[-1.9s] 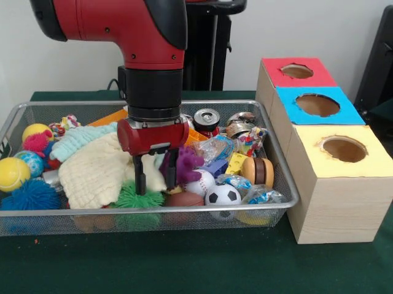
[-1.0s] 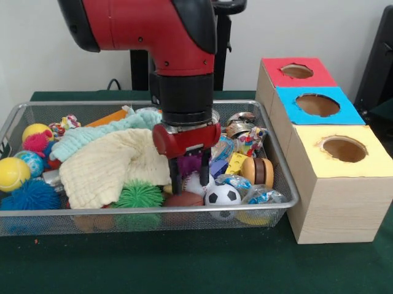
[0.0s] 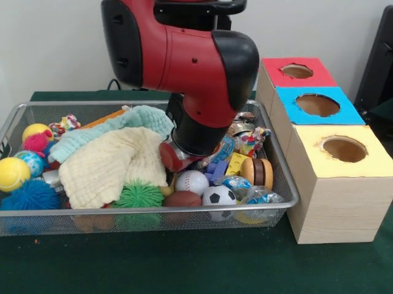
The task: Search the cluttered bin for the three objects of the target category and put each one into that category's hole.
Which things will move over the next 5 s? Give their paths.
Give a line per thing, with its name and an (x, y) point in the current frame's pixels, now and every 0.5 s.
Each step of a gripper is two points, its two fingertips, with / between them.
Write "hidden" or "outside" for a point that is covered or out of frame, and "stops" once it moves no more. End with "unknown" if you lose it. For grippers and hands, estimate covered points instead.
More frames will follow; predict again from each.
yellow plush animal: (166, 185) (164, 179) (154, 179) (156, 175) (180, 162) (207, 143) (224, 121) (255, 107) (271, 97) (278, 78) (272, 55)
light blue cloth: (111, 131) (108, 129) (101, 128) (101, 128) (107, 127) (111, 129) stops
purple spiky toy: hidden (177, 147) (168, 153) (172, 148) (182, 141) (180, 150) stops
gripper: (184, 175)/(168, 184) (168, 169)/(159, 174) (149, 179)/(149, 179) (152, 174)/(152, 174) (181, 153)/(181, 153) (207, 135)/(207, 135) (226, 112)/(226, 112) (269, 99)/(269, 99) (278, 91)/(278, 91) (282, 73)/(282, 73) (278, 47)/(278, 47)

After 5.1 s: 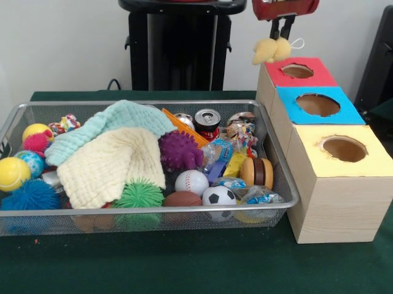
yellow plush animal: (271, 51) (270, 51) (278, 48) (290, 52) (290, 68) (289, 71) (289, 72) (290, 71) hidden hidden hidden
gripper: (276, 45)/(276, 45) (272, 46)/(272, 46) (281, 42)/(281, 42) (296, 42)/(296, 42) (293, 70)/(293, 70) (292, 77)/(292, 77) (299, 77)/(288, 79) (299, 74)/(288, 76) (300, 50)/(286, 52) (292, 41)/(272, 44) (234, 71)/(213, 72)

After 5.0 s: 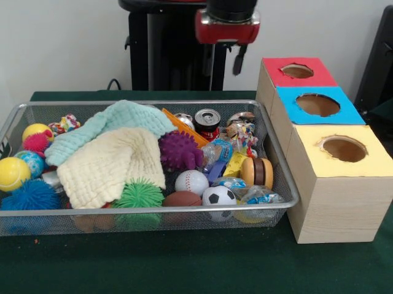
cream cloth: (110, 166) (110, 166) (110, 166) (110, 166) (110, 166) (111, 165) (118, 165) (137, 159) (166, 153) (176, 152) (175, 151)
light blue cloth: (111, 129) (111, 129) (111, 129) (111, 129) (111, 129) (111, 130) (111, 134) (114, 135) (121, 139) stops
purple spiky toy: (181, 151) (181, 151) (181, 151) (181, 151) (181, 151) (181, 151) (181, 151) (187, 146) (210, 138) (220, 135) (220, 135)
striped multicolour spiky ball: (101, 196) (101, 196) (101, 196) (101, 196) (101, 196) (99, 196) (99, 195) (104, 193) (109, 190) (103, 190) (103, 190)
gripper: (225, 76)/(204, 77) (176, 100)/(151, 101) (138, 130)/(111, 133) (102, 150)/(76, 154) (86, 158)/(62, 163) (87, 170)/(65, 175) (95, 190)/(73, 195) (126, 181)/(105, 187) (169, 170)/(150, 177) (171, 167)/(151, 173) (170, 165)/(150, 171)

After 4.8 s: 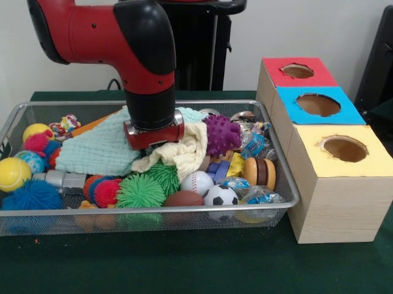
cream cloth: (176, 152) (175, 150) (174, 144) (175, 138) (171, 136) (171, 131) (170, 127) stops
light blue cloth: (123, 141) (125, 140) (127, 136) (134, 130) (133, 126) (132, 121) (131, 116) stops
long orange toy brick: (98, 126) (98, 126) (95, 126) (95, 119) stops
gripper: (171, 167)/(151, 172) (169, 164)/(149, 169) (168, 147)/(149, 152) (169, 128)/(150, 133) (164, 123)/(145, 128) (162, 83)/(142, 89) (145, 64)/(123, 68) (129, 70)/(105, 73) (72, 103)/(47, 103) (11, 143)/outside (28, 143)/(5, 144)

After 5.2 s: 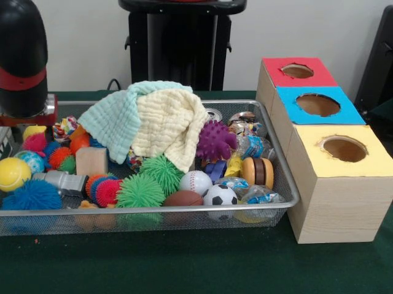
cream cloth: (170, 127) (171, 127) (174, 127) (183, 131) (195, 135) (201, 134) (206, 140) (209, 153) (208, 156) (203, 152) (202, 151)
light blue cloth: (131, 116) (134, 116) (145, 115) (167, 110) (189, 108) (206, 103) (215, 107) (211, 120) (204, 126) (186, 129) (179, 131)
purple spiky toy: (216, 141) (216, 141) (216, 142) (217, 146) (217, 152) (217, 153) (218, 156) (221, 158) stops
dark green spiky ball: (161, 175) (161, 175) (161, 175) (161, 175) (161, 175) (161, 176) (161, 176) (161, 176) (157, 178) (140, 176) (141, 173)
long orange toy brick: (94, 119) (97, 117) (103, 117) (108, 122) stops
gripper: (45, 142)/(22, 144) (70, 140)/(50, 142) (103, 132)/(84, 136) (139, 127)/(120, 132) (167, 123)/(149, 128) (187, 115)/(169, 121) (201, 121)/(182, 126) (184, 158)/(163, 162) (174, 169)/(153, 173) (134, 172)/(113, 175) (59, 172)/(35, 172)

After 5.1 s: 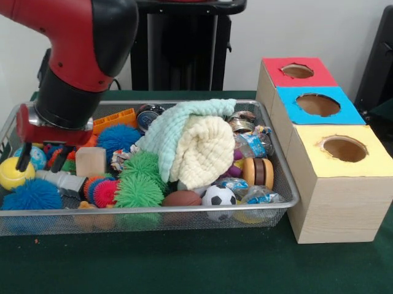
light green spiky ball: (139, 198) (139, 198) (139, 198) (139, 198) (141, 198) (148, 194) (144, 192) (141, 195) (141, 195) (140, 196) (135, 197)
gripper: (48, 171)/(24, 171) (45, 192)/(16, 192) (53, 193)/(25, 193) (94, 196)/(67, 198) (122, 203)/(96, 206) (149, 196)/(126, 200) (137, 193)/(113, 197) (112, 190)/(87, 193) (112, 190)/(87, 193) (119, 196)/(96, 200) (100, 203)/(77, 206)

